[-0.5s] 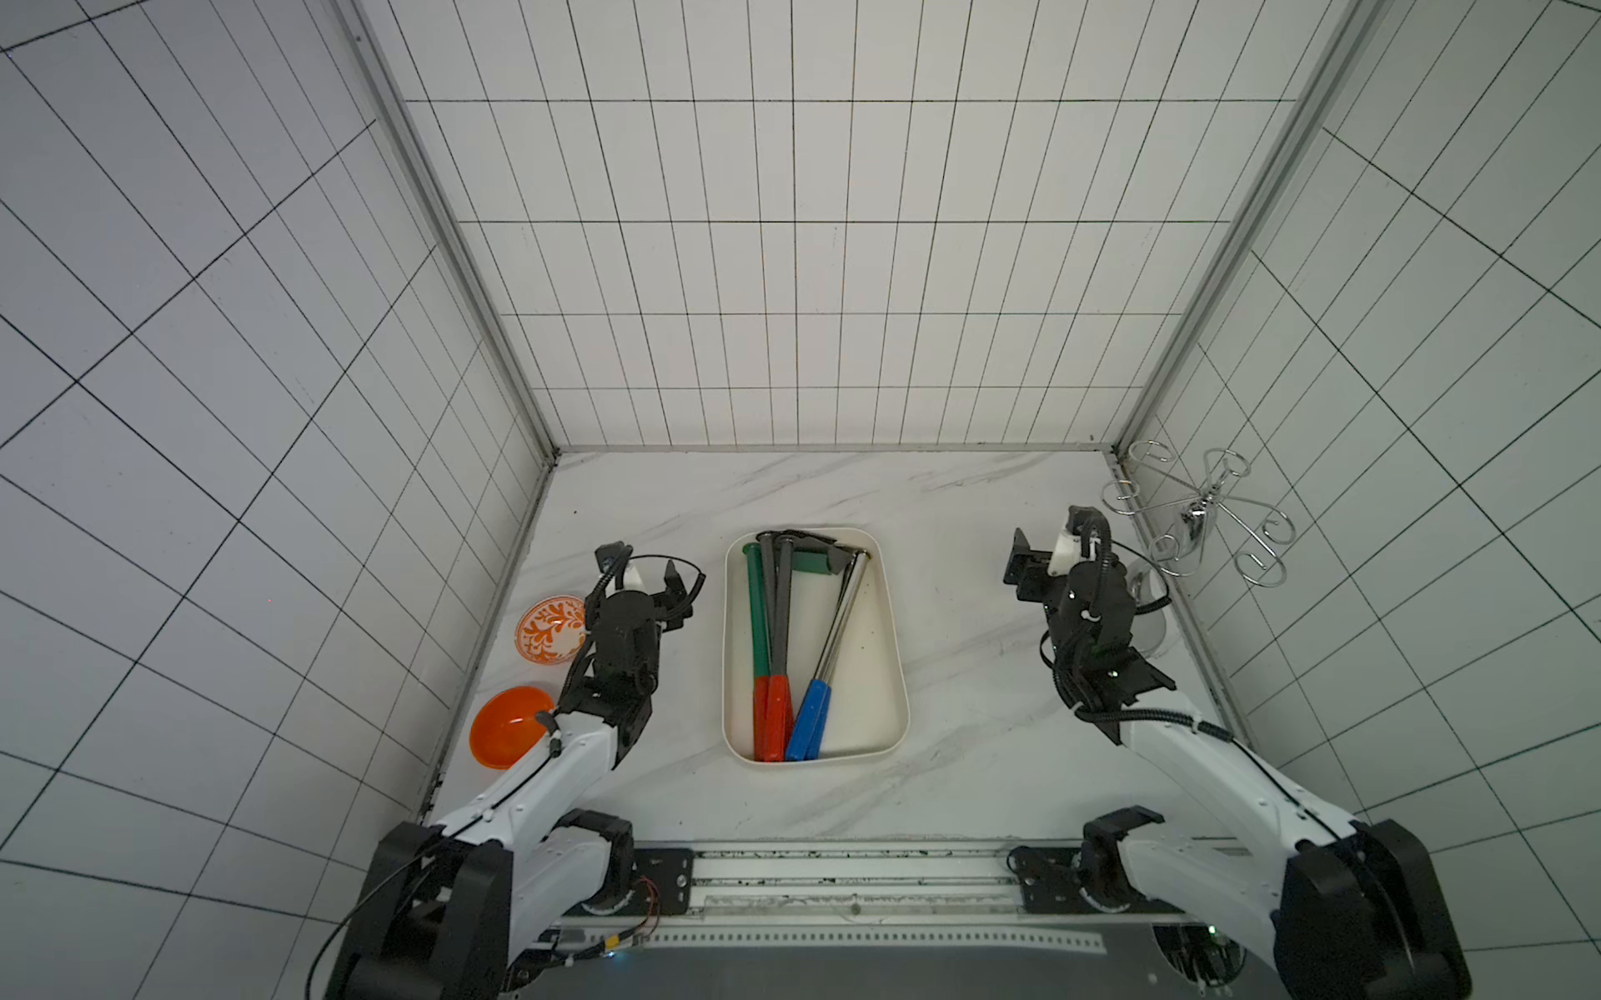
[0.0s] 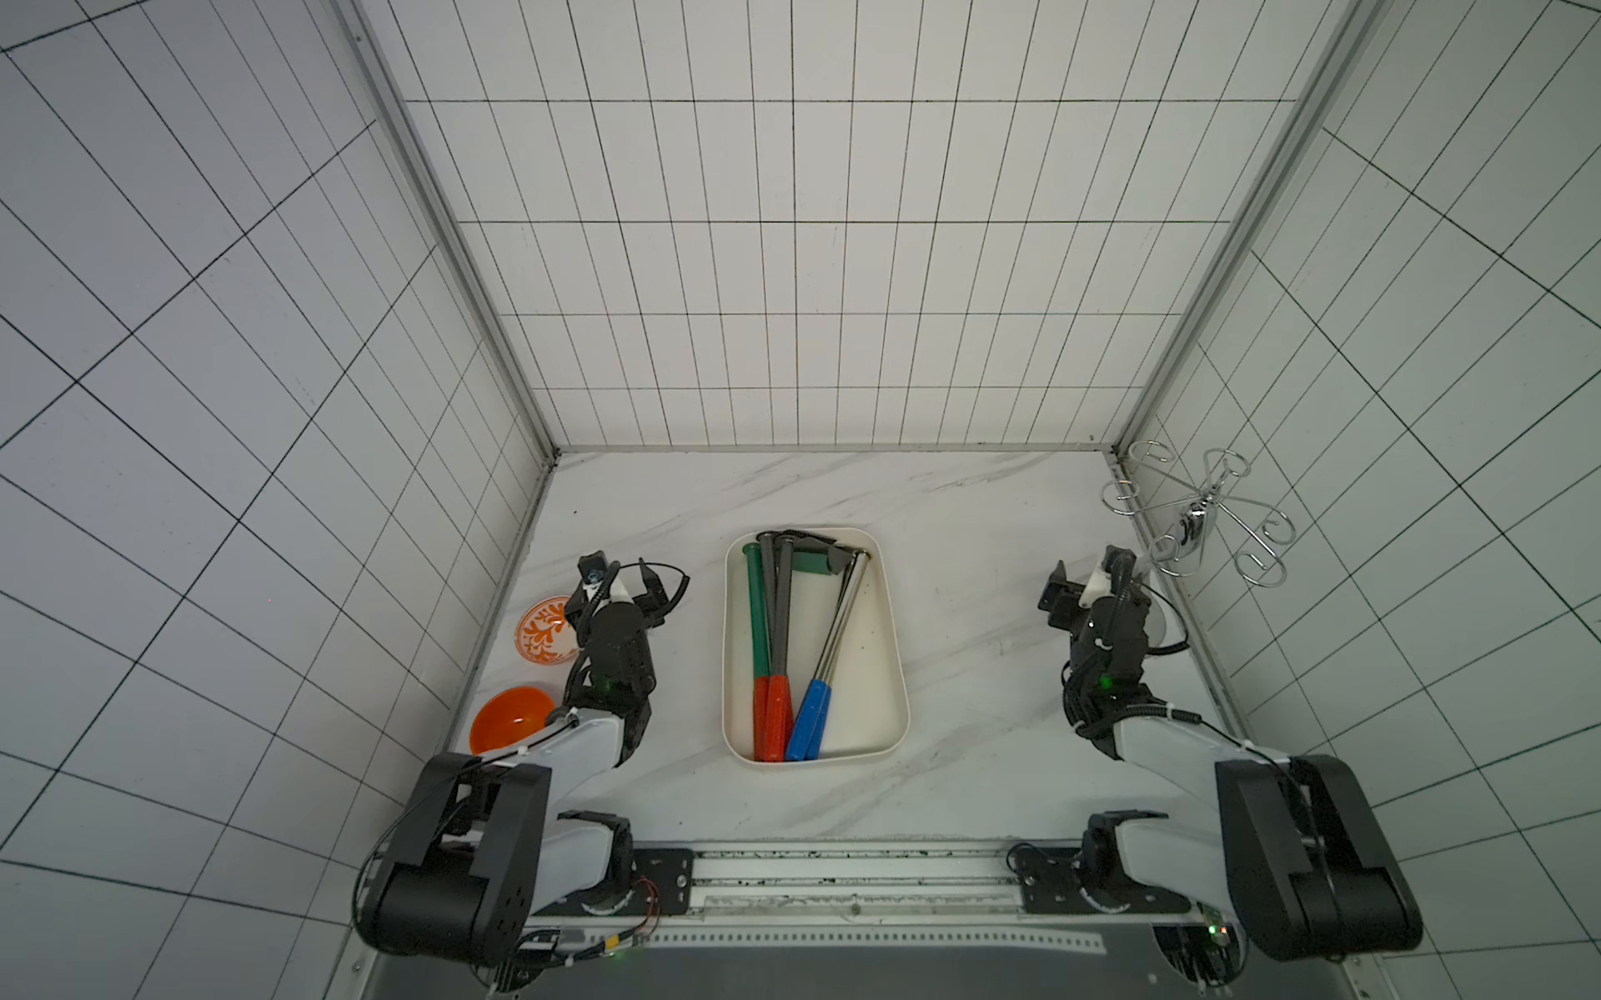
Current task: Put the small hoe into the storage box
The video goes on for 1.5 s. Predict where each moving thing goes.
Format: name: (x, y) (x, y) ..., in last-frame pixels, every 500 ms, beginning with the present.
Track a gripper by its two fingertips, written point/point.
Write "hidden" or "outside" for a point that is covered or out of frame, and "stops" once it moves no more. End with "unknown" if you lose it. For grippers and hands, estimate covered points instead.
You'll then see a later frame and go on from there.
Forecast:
robot's left gripper: (585, 582)/(640, 563) (588, 587)/(641, 570) (615, 562)/(671, 557) (621, 566)/(681, 561)

